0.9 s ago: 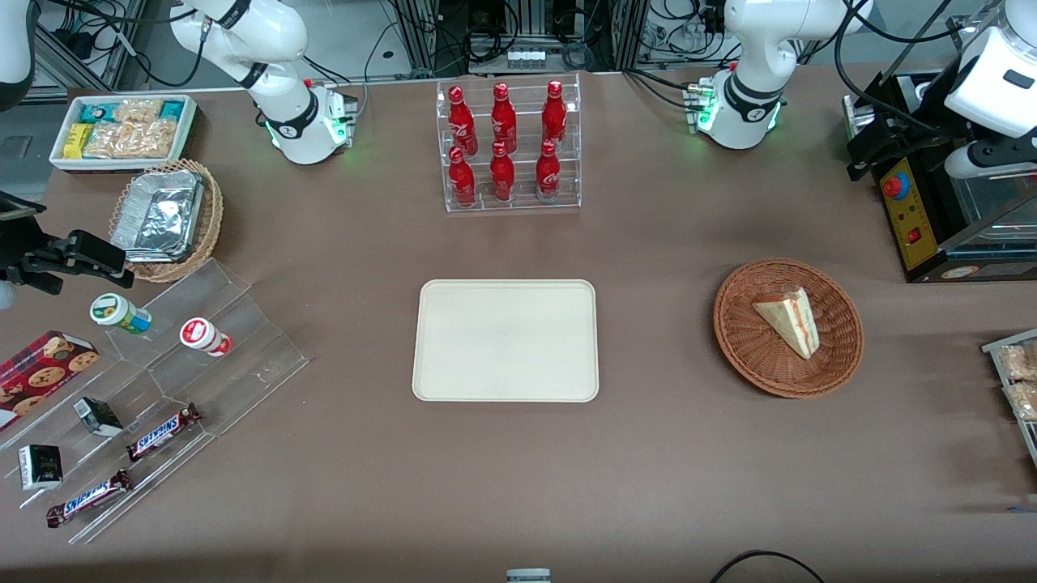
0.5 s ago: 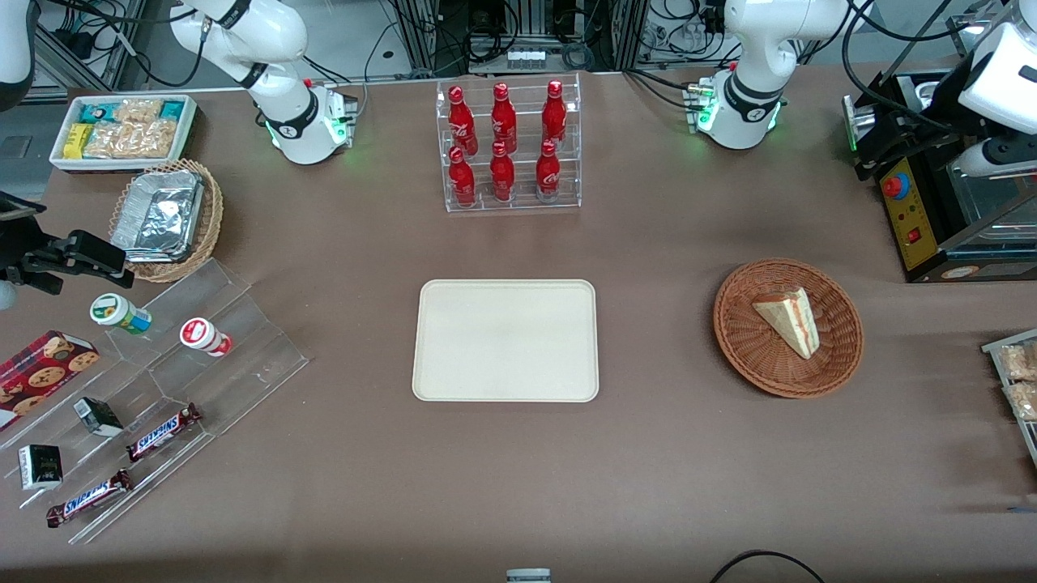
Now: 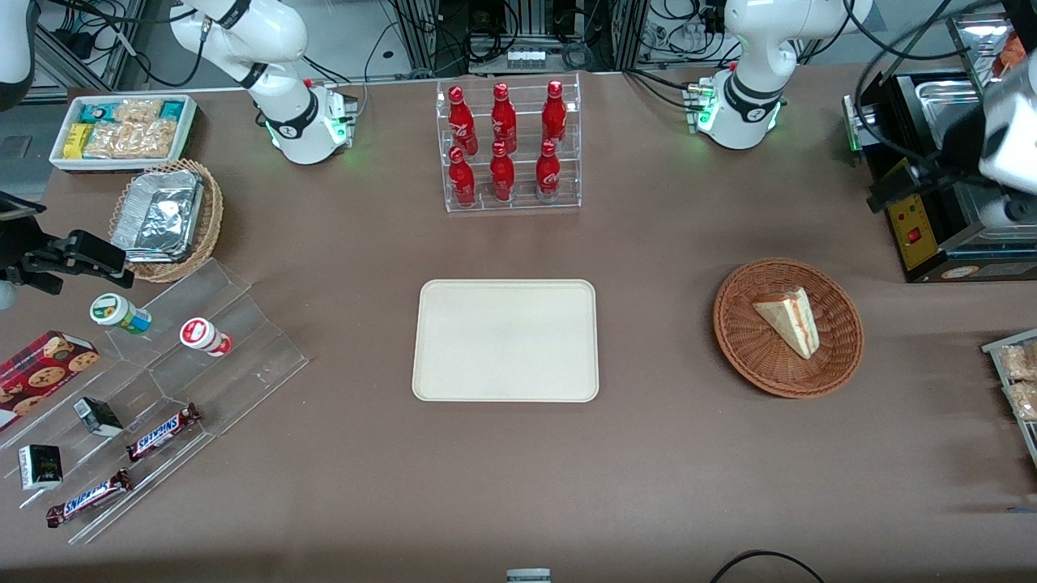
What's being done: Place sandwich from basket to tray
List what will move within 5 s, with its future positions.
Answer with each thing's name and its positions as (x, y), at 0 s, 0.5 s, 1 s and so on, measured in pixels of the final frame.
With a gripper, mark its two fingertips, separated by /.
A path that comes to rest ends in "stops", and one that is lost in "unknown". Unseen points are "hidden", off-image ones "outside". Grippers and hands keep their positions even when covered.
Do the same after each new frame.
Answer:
triangular sandwich: (789, 319) (789, 319) (789, 319) (789, 319) (789, 319) (789, 319) (807, 319) (768, 305) (646, 296) (565, 329) (556, 337)
gripper: (873, 207)/(933, 185) (860, 292)/(895, 253) (806, 320)/(834, 285) (791, 323)/(819, 291) (781, 321)/(807, 291) (778, 317)/(797, 296) (797, 309)/(803, 302) (781, 281)/(788, 276) (639, 265)/(647, 262) (560, 303)/(568, 301) (548, 322)/(555, 321)

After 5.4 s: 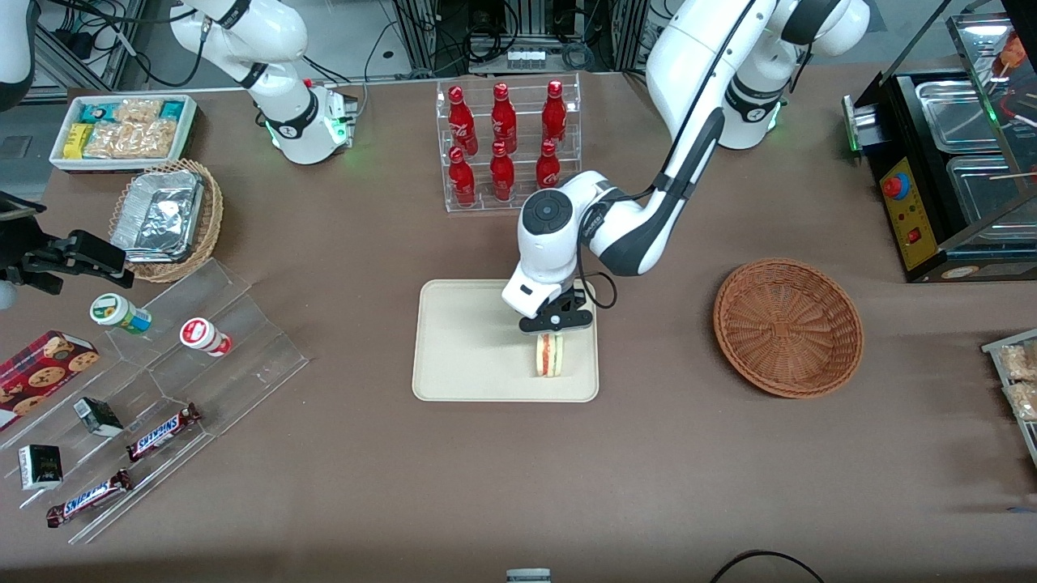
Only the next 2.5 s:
gripper: (547, 322)/(554, 321) (543, 324)/(562, 321) (550, 315)/(597, 303) (643, 279)/(699, 259) (810, 229)/(878, 214) (872, 201)/(938, 194)

